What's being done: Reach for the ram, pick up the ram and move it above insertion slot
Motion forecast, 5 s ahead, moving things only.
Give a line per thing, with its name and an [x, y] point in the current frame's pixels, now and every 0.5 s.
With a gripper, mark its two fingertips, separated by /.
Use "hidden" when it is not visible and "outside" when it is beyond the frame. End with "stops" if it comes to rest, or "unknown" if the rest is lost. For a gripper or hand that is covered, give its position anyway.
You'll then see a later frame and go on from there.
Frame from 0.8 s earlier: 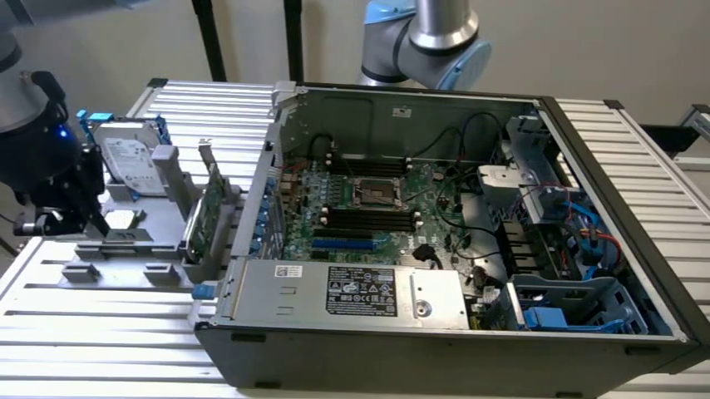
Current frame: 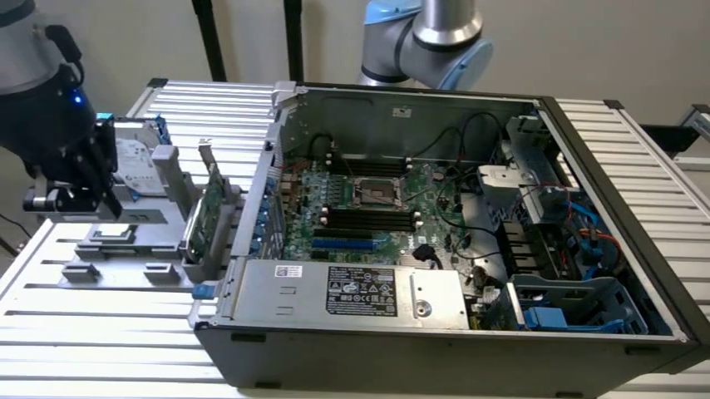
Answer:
green RAM stick: [106, 216] [116, 202] [127, 188] [143, 177] [160, 168] [182, 167] [205, 166] [227, 165] [251, 165] [274, 165] [296, 163]
gripper: [112, 219]/[111, 221] [124, 206]/[123, 209] [138, 193]/[137, 195] [153, 180]/[152, 182] [171, 168]/[170, 170] [193, 164]/[192, 166] [217, 164]/[216, 166] [240, 163]/[239, 165] [263, 163]/[263, 166] [286, 164]/[286, 166] [309, 163]/[309, 165]

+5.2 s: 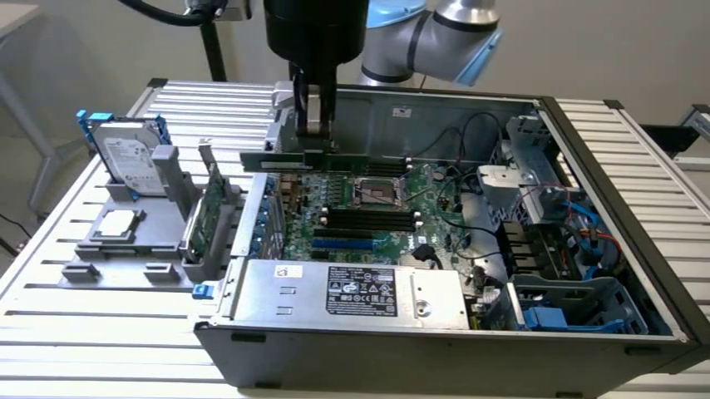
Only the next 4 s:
green RAM stick: [305, 163] [319, 157] [333, 150] [345, 144] [355, 139] [364, 133] [369, 133] stops
gripper: [318, 162]/[318, 164] [335, 158]/[335, 160] [348, 151]/[348, 153] [359, 145]/[359, 146] [369, 138]/[369, 140] [377, 132]/[377, 134] [383, 131]/[383, 133] stops

